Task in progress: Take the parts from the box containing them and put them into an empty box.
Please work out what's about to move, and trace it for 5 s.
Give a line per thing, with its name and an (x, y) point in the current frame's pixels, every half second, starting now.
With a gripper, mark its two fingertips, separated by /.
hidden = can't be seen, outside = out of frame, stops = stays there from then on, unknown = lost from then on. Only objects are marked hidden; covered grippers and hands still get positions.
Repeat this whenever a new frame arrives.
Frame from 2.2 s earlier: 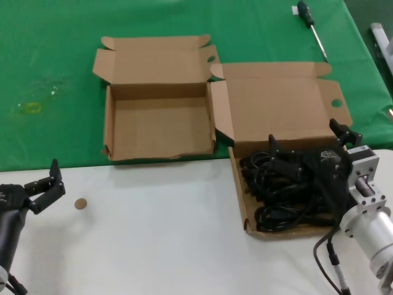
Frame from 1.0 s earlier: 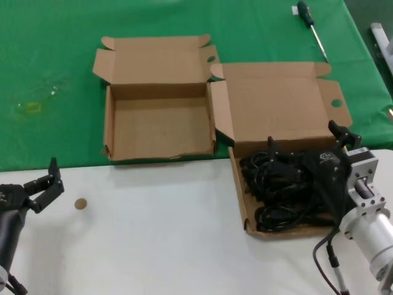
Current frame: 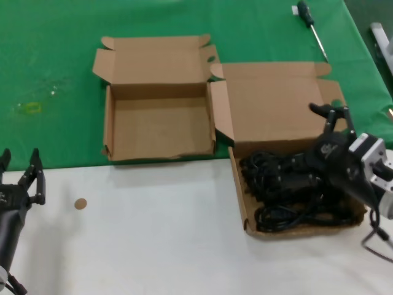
bundled black power cord: (298, 176) (298, 176) (298, 176) (298, 176) (298, 176) (298, 176) (297, 174) (293, 162) (258, 137) (203, 112) (154, 114)
robot's left gripper: (8, 155)/(38, 153) (19, 153)/(28, 152) stops
robot's right gripper: (268, 155)/(312, 108) (277, 179)/(291, 115) (312, 209)/(298, 146) (321, 203)/(302, 145) (323, 197)/(306, 148) (316, 191)/(305, 162) (312, 184)/(308, 171) (308, 169)/(306, 163) (280, 122)/(279, 116) (213, 108)/(212, 103) (160, 114)/(159, 109)

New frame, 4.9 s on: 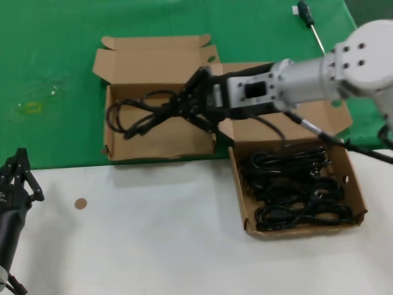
bundled black power cord: (157, 112) (142, 121) (153, 129) (157, 131) stops
robot's left gripper: (21, 153)/(26, 152) (21, 153)/(26, 152) (21, 153)/(26, 152) (21, 153)/(26, 152) (21, 153)/(26, 152) (18, 153)/(29, 152) (9, 155)/(37, 153) outside/(49, 157) outside/(54, 159) stops
robot's right gripper: (167, 112)/(167, 106) (150, 119)/(150, 114) (155, 117)/(155, 112) (156, 118)/(154, 105) (161, 121)/(156, 87) (161, 130)/(160, 78) (163, 134)/(179, 76) (178, 132)/(211, 82) (208, 132)/(254, 94) (250, 136)/(305, 112) (275, 139)/(333, 124)

